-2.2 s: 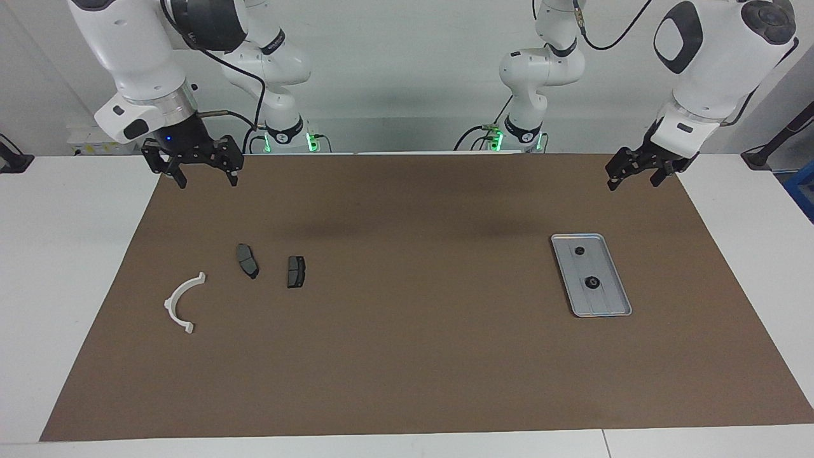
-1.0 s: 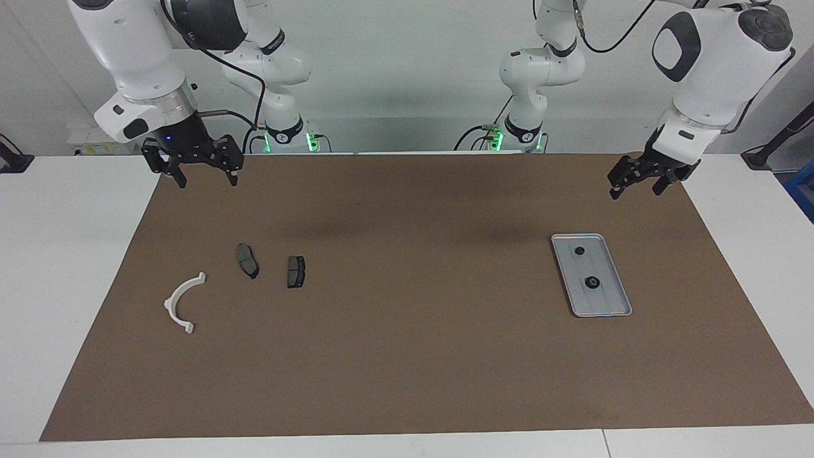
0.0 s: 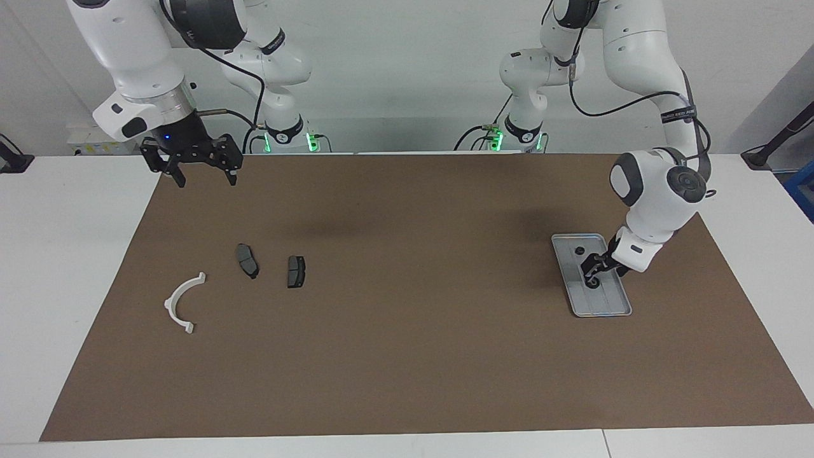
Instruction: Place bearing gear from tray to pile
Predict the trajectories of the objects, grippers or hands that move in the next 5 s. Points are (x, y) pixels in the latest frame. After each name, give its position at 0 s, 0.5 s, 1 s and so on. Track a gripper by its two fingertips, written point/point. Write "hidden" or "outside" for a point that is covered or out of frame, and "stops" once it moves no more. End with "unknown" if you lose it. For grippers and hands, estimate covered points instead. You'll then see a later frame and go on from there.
large black bearing gear: (593, 282) (593, 282) (593, 282) (593, 282) (564, 278) (475, 264) (434, 261) (437, 266) stops
robot's left gripper: (589, 279)/(619, 274) (586, 281)/(611, 277) (582, 282)/(605, 278) (584, 282)/(599, 279) (574, 278)/(585, 275) (448, 259)/(459, 253) (426, 264)/(436, 259) (430, 269)/(440, 263) (430, 271)/(453, 258) (506, 247)/(538, 239) (569, 245)/(601, 242)
robot's right gripper: (184, 184)/(232, 182) (183, 182)/(231, 181) (184, 182)/(231, 181) (184, 182)/(232, 181) (184, 182)/(232, 181) (183, 182)/(230, 181) (183, 182)/(230, 181) (234, 191)/(279, 191) (280, 213)/(322, 214) (323, 229)/(361, 234) (376, 243)/(411, 253)

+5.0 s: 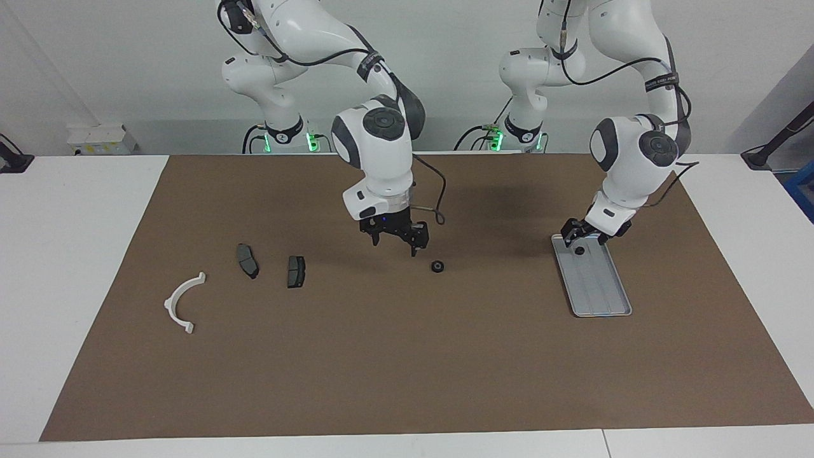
large black bearing gear: (438, 267) (438, 267) (438, 267) (438, 267) (438, 267) (439, 267) (439, 267) (395, 265) (287, 273) (231, 308) (235, 318)
small black bearing gear: (580, 251) (580, 251) (580, 251) (580, 251) (581, 249) (588, 240) (590, 235) (573, 236) (500, 245) (432, 265) (436, 268)
robot's left gripper: (569, 245)/(601, 242) (572, 253)/(598, 251) (569, 251)/(591, 249) (571, 252)/(588, 250) (575, 252)/(583, 251) (589, 238)/(597, 237) (587, 236)/(595, 235) (585, 236)/(593, 234) (493, 241)/(501, 238) (431, 269)/(438, 266) (435, 274)/(442, 270)
robot's right gripper: (376, 243)/(411, 253) (415, 259)/(447, 270) (427, 263)/(456, 272) (429, 266)/(457, 275) (429, 270)/(455, 277) (431, 271)/(451, 277) (436, 272)/(448, 275) (405, 268)/(418, 271) (264, 273)/(279, 273) (222, 317)/(237, 316) (227, 335)/(241, 333)

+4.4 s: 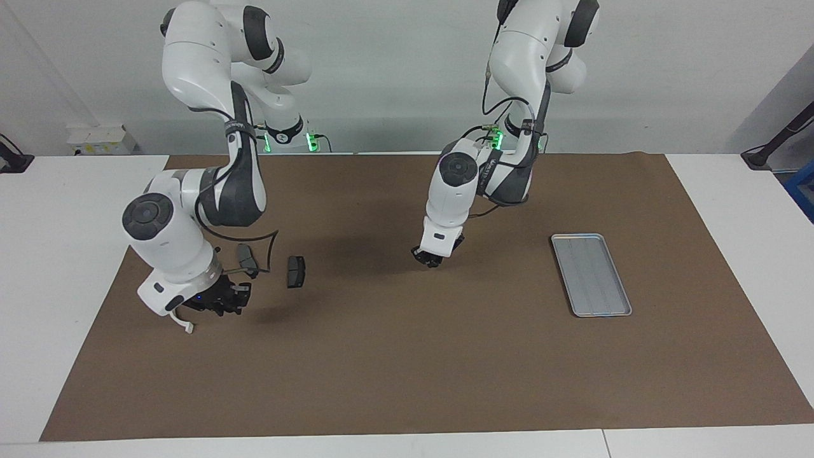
large black bearing gear: (230, 307) (235, 317) (239, 327) stops
robot's left gripper: (430, 266)/(437, 263) (435, 274)/(442, 270) (455, 269)/(483, 253) (579, 215)/(613, 202) (594, 206)/(629, 195) (596, 205)/(631, 195) (595, 204)/(630, 194) (601, 186)/(638, 176) stops
robot's right gripper: (223, 312)/(238, 311) (226, 334)/(240, 332) (231, 334)/(245, 332) (252, 306)/(292, 304) (378, 247)/(415, 257) (420, 248)/(452, 259) (422, 258)/(453, 268) (422, 262)/(451, 272) (428, 266)/(448, 273) (429, 270)/(448, 277) (436, 274)/(444, 276)

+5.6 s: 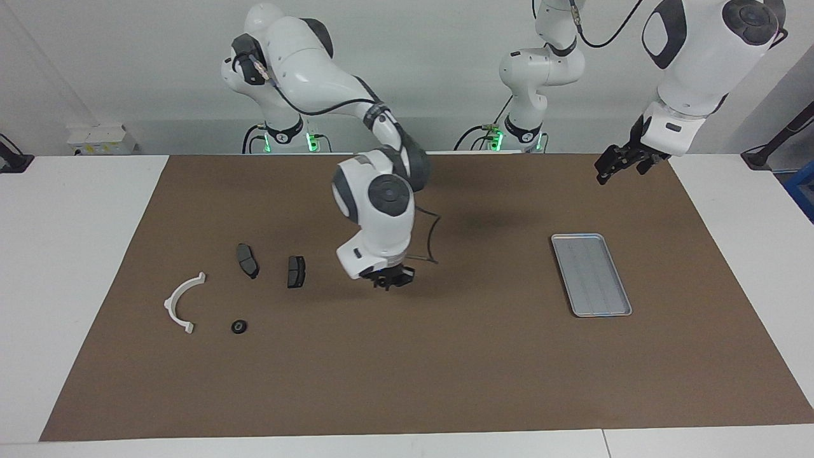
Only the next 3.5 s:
small black bearing gear: (383, 284) (287, 321) (282, 331) stops
robot's right gripper: (372, 287)/(382, 289) (283, 324)/(294, 323) (277, 335)/(286, 334) (264, 334)/(297, 330) (248, 334)/(287, 330) (205, 283)/(250, 280) (186, 180)/(233, 177) (188, 170)/(235, 167)

